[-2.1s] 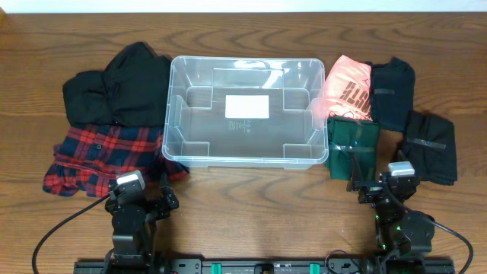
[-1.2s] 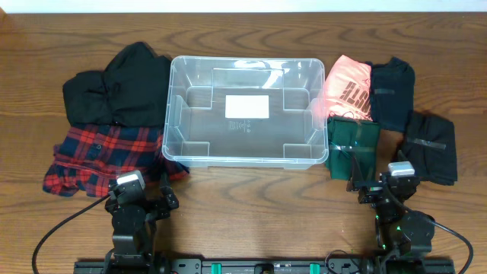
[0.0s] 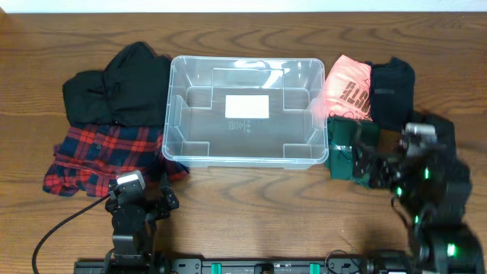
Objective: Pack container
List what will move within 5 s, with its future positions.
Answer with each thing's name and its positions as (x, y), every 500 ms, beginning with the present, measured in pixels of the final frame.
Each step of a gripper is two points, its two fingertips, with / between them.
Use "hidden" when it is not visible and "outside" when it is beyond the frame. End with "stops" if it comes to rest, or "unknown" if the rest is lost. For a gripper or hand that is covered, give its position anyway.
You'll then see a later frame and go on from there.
green folded garment: (352, 148) (352, 151) (352, 151) (345, 149) (355, 130) (321, 95) (234, 94) (222, 109) (223, 113) stops
robot's right gripper: (355, 141)/(394, 144) (356, 137)/(386, 150) (355, 147)/(380, 161) (352, 151)/(356, 153) (365, 127)/(366, 127) (333, 97)/(334, 97) (234, 94)/(234, 94) (220, 98)/(230, 103) (274, 84)/(300, 90) (435, 108)/(459, 138) (444, 146)/(460, 176)

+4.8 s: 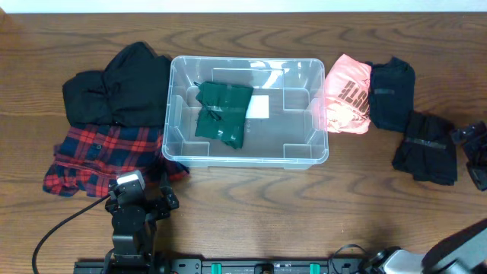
small black folded garment: (428, 148) (425, 147) (412, 136) (369, 100) (303, 86) (264, 92) (262, 99) (267, 104) (272, 106) stops
robot's right gripper: (453, 134)/(471, 167) (433, 155)/(448, 180) (432, 154)/(434, 159) (400, 107)/(403, 109) (309, 92)/(312, 94) (276, 94)/(278, 97) (274, 103)/(278, 107) (284, 95)/(300, 97) (416, 85)/(446, 107) (403, 106)/(418, 125) (389, 113)/(391, 115)

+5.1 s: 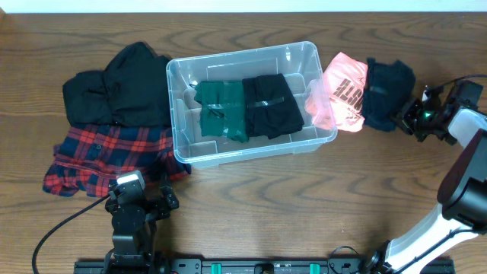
navy folded garment: (387, 94) (383, 70) (235, 70) (210, 95) (208, 106) stops
pink printed shirt: (339, 94) (338, 94) (339, 94) (339, 94) (339, 94) (339, 94) (339, 94) (338, 87) (352, 63) (270, 78) (260, 99)
robot's right gripper: (389, 116)/(390, 116) (376, 85)/(377, 85) (242, 88)/(243, 88) (200, 122)/(209, 122) (269, 92)/(290, 92) (384, 85)/(406, 100) (351, 98)/(367, 111) (340, 106)/(341, 107) (351, 78)/(353, 78) (263, 85)/(264, 84) (269, 113)/(283, 115)

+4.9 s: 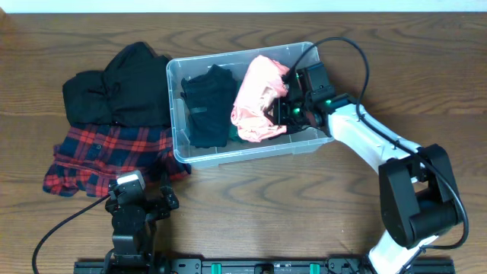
clear plastic bin: (250, 104) (250, 104) (250, 104) (254, 101) (279, 94) (285, 94) (285, 97) stops
green folded garment: (222, 110) (222, 110) (222, 110) (226, 105) (250, 94) (256, 96) (256, 101) (256, 105) stops
small black folded garment: (272, 106) (272, 106) (272, 106) (275, 105) (299, 101) (304, 102) stops
navy folded garment: (208, 106) (208, 106) (208, 106) (214, 99) (242, 86) (246, 88) (243, 94) (241, 99) stops
pink printed shirt: (259, 99) (261, 98) (261, 98) (266, 96) (293, 91) (298, 91) (295, 93) stops
robot's left gripper: (127, 183)/(164, 174) (127, 183)/(164, 174) (127, 183)/(164, 174) (127, 183)/(164, 174) (127, 183)/(164, 174) (127, 183)/(164, 174) (127, 183)/(164, 174) (127, 183)/(164, 174) (127, 183)/(164, 174) (118, 184)/(158, 176) (87, 175)/(132, 159)
robot's right gripper: (266, 112)/(277, 113) (289, 100)/(312, 101) (329, 100)/(342, 102) (327, 112)/(330, 112) (355, 118)/(357, 119) (363, 111)/(363, 111) (358, 109)/(362, 108) (356, 93)/(387, 101) (409, 90)/(432, 115) stops

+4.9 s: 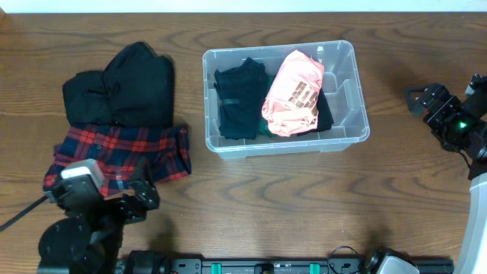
red plaid shirt: (116, 158) (116, 158) (118, 158) (122, 158) (128, 157) (127, 107) (183, 67) (267, 60) (287, 81) (285, 87) (283, 89)
robot's left gripper: (94, 167)/(141, 159) (81, 168)/(115, 137) (57, 202)/(65, 163) (80, 188)/(82, 156) (92, 167)/(92, 165) (78, 128)/(78, 126) (149, 83)/(150, 82) (261, 55)/(262, 53) (269, 86)/(273, 79) (204, 108)/(222, 93) (93, 135)/(109, 104)

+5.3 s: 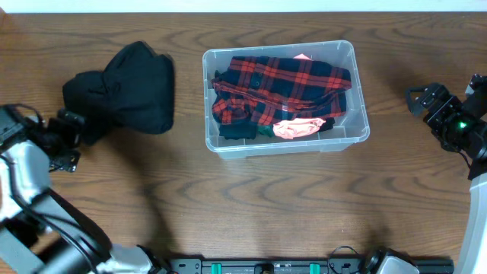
large black garment: (123, 93) (123, 93) (124, 92) (120, 91) (120, 94) (238, 92) (323, 67) (316, 86) (302, 98) stops
robot's left gripper: (75, 148)/(82, 117) (74, 143)/(79, 115) (83, 129)/(89, 111) (87, 113)/(87, 112) (79, 63)/(79, 63) (221, 64)/(222, 64) (306, 48)/(306, 48) (297, 73)/(297, 73) (258, 127)/(262, 127) (251, 117)/(280, 118) (284, 120)/(302, 130)

